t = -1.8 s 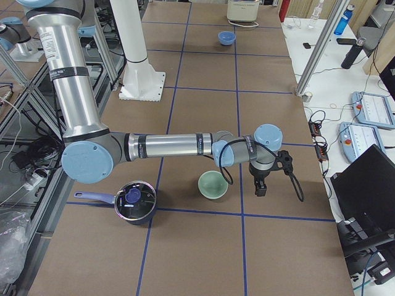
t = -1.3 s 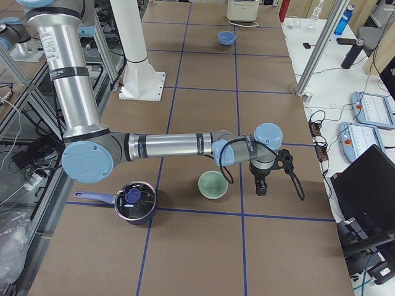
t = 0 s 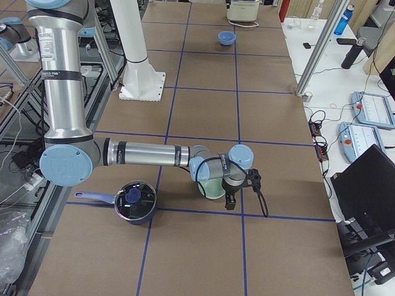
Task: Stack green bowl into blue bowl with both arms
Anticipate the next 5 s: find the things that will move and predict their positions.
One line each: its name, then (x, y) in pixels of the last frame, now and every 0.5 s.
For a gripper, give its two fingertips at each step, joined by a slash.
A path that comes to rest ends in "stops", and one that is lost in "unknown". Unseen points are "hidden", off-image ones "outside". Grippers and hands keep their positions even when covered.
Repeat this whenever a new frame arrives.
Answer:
green bowl: (213, 185) (213, 185) (213, 185) (213, 185) (213, 185) (213, 185) (213, 185) (213, 185) (216, 181) (221, 177) (225, 172)
robot's left gripper: (227, 6)/(226, 10) (229, 13)/(227, 18) (229, 20)/(228, 24) (230, 24)/(229, 28) (230, 26)/(229, 31) (229, 31)/(228, 36) (229, 33)/(227, 37) (228, 34)/(227, 38) (228, 36)/(228, 37) stops
robot's right gripper: (225, 187)/(227, 206) (224, 188)/(226, 207) (222, 188)/(224, 206) (221, 187)/(223, 206) (217, 190)/(219, 209) (216, 191)/(218, 209) (217, 191)/(218, 208) (216, 195)/(217, 205) (217, 197)/(217, 202) (219, 197)/(219, 198) (224, 185)/(224, 186)

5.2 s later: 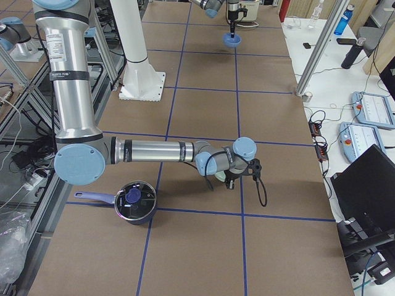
green bowl: (226, 170) (240, 136) (247, 114) (249, 100) (249, 99) (249, 98) (249, 98) (241, 91) (231, 83) (224, 80) (220, 80)
blue bowl: (231, 41) (232, 56) (228, 69) (221, 79) hidden hidden hidden hidden (216, 86) stops
robot's left gripper: (231, 38)/(231, 38) (232, 50)/(232, 51) (223, 70)/(223, 70) (217, 78)/(217, 78) (215, 80)/(215, 80) (215, 80)/(215, 81) (214, 79)/(214, 81) (216, 62)/(216, 67) (226, 32)/(223, 36) (231, 10)/(228, 14) (230, 6)/(227, 10)
robot's right gripper: (227, 178)/(227, 179) (240, 145)/(240, 146) (246, 119)/(246, 120) (246, 109)/(246, 110) (246, 108)/(246, 109) (247, 108)/(246, 109) (247, 108)/(246, 109) (241, 102)/(241, 102) (229, 91)/(229, 92) (217, 83)/(217, 83) (212, 84)/(212, 85)

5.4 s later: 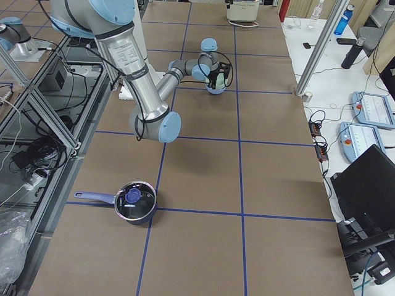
robot's left gripper: (230, 5)/(227, 9) (229, 5)/(226, 9) (229, 5)/(226, 9) (229, 5)/(226, 9) (229, 5)/(226, 9) (229, 4)/(226, 8) outside/(226, 1) outside outside outside outside
robot's right gripper: (214, 88)/(214, 88) (215, 88)/(214, 88) (215, 88)/(215, 89) (216, 87)/(216, 88) (216, 86)/(215, 88) (221, 81)/(218, 93) (242, 98)/(241, 112) (258, 141)/(262, 158) (259, 173)/(262, 193) (260, 176)/(264, 197) (260, 176)/(264, 196)

